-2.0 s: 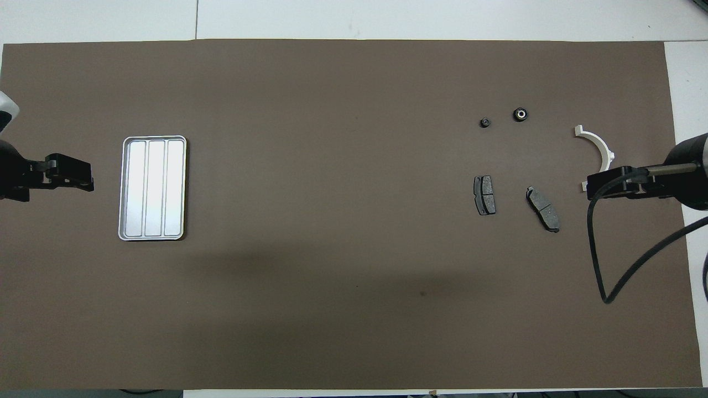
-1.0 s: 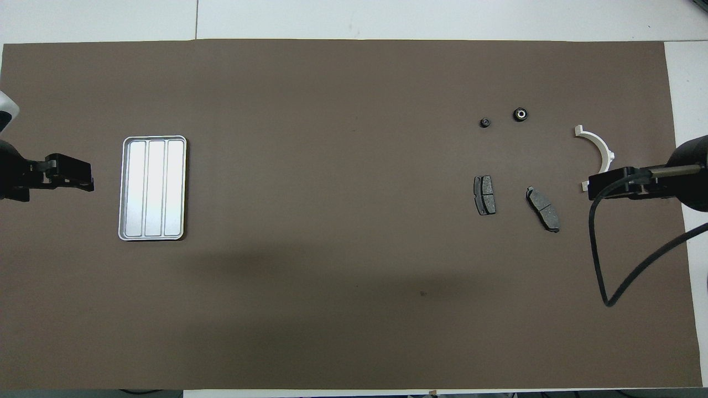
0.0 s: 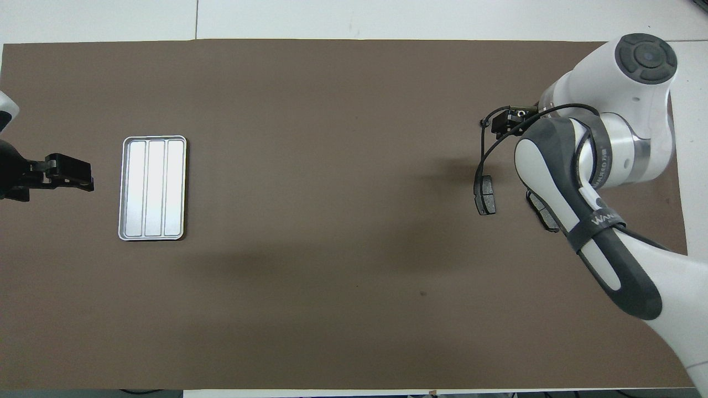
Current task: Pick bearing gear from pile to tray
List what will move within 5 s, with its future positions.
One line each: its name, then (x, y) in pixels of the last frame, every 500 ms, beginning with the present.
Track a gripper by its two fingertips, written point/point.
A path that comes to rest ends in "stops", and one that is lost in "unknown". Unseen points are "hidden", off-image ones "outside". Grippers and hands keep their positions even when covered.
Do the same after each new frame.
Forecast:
robot's right gripper: (543, 141)/(500, 135) (518, 130)/(480, 122) (507, 119)/(470, 110) (503, 126)/(470, 116) (500, 127)/(471, 118) (491, 123)/(478, 119) (490, 124)/(481, 121) (480, 138)/(468, 135) (345, 180)/(335, 173) (300, 193)/(293, 186) (306, 191)/(299, 185)

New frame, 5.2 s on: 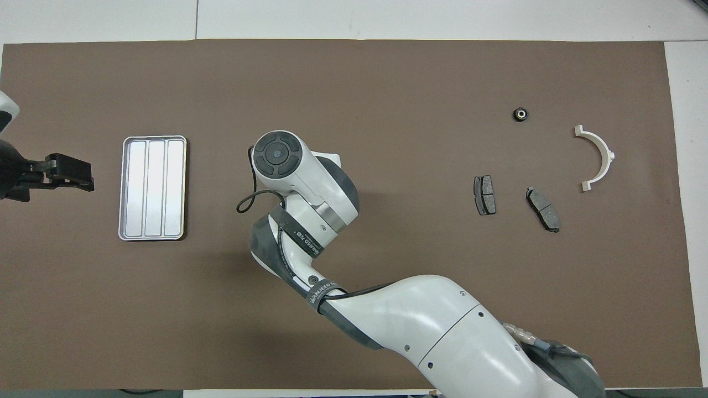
small black bearing gear: hidden hidden (301, 189) (301, 189) (301, 189) (301, 189) (301, 189) (301, 189) (301, 189) hidden (223, 188)
robot's left gripper: (85, 185)/(24, 195) (85, 185)/(24, 195) (85, 185)/(24, 195) (114, 178)/(55, 189) (263, 164)/(220, 181) (304, 167)/(269, 185) (310, 180)/(284, 194) (308, 182)/(287, 193) (309, 184)/(291, 193) (300, 188)/(292, 192) (202, 188)/(191, 191)
robot's right gripper: (306, 191)/(299, 184) (348, 187)/(320, 164) (495, 118)/(451, 106) (545, 112)/(505, 106) (541, 111)/(503, 107) (538, 110)/(501, 107) (533, 112)/(499, 109) (534, 117)/(500, 115) (534, 121)/(507, 119) (532, 120)/(509, 119) (530, 118)/(514, 117)

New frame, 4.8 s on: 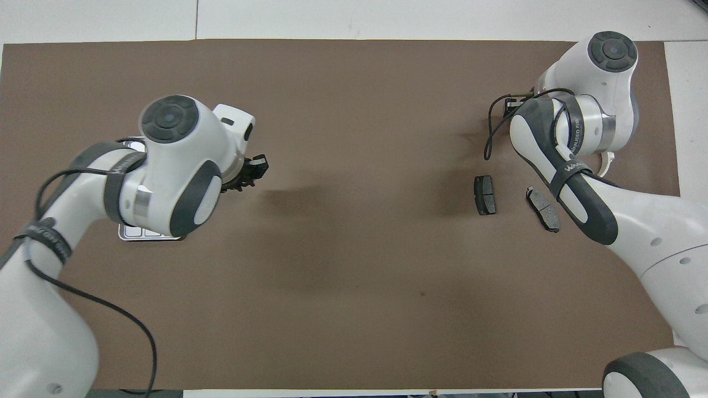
small black bearing gear: (250, 182) (175, 197) (150, 211) (150, 213) (150, 213) (150, 213) (150, 213) hidden hidden hidden hidden
robot's left gripper: (250, 181)/(241, 185) (145, 200)/(134, 201) (146, 209)/(136, 210) (152, 215)/(140, 215) (162, 206)/(127, 211) (171, 189)/(132, 197) (181, 188)/(143, 197) (217, 180)/(179, 192) (299, 164)/(264, 182) (313, 164)/(282, 181) (319, 176)/(290, 191)
robot's right gripper: (531, 118)/(512, 118) (532, 116)/(517, 116) (535, 120)/(520, 120) (433, 145)/(416, 141) (322, 192)/(309, 184) (318, 190)/(306, 182) (324, 191)/(297, 172) (352, 177)/(320, 154) (387, 149)/(352, 128) (427, 133)/(389, 118) (476, 120)/(434, 111)

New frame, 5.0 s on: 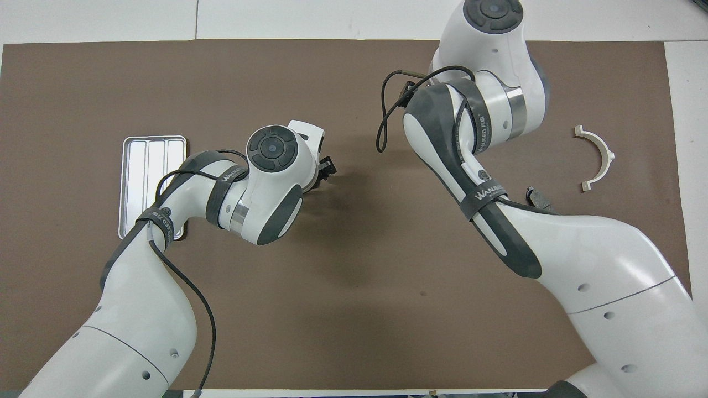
larger black bearing gear: (311, 180) (311, 180) hidden (192, 161) (146, 169) (155, 177) stops
robot's left gripper: (319, 176)/(291, 191) (311, 180)/(297, 187) (282, 169)/(269, 176) (166, 158)/(151, 162) (152, 171)/(137, 173) (158, 177)/(143, 180) (143, 168)/(100, 176) (134, 169)/(90, 178) (82, 189)/(25, 201) (89, 195)/(33, 207) (93, 188)/(37, 198)
robot's right gripper: (480, 120)/(437, 111) (560, 126)/(512, 124) (644, 160)/(584, 160) (664, 177)/(600, 176) (664, 177)/(601, 176) (664, 177)/(601, 176) (667, 174)/(603, 173) stops

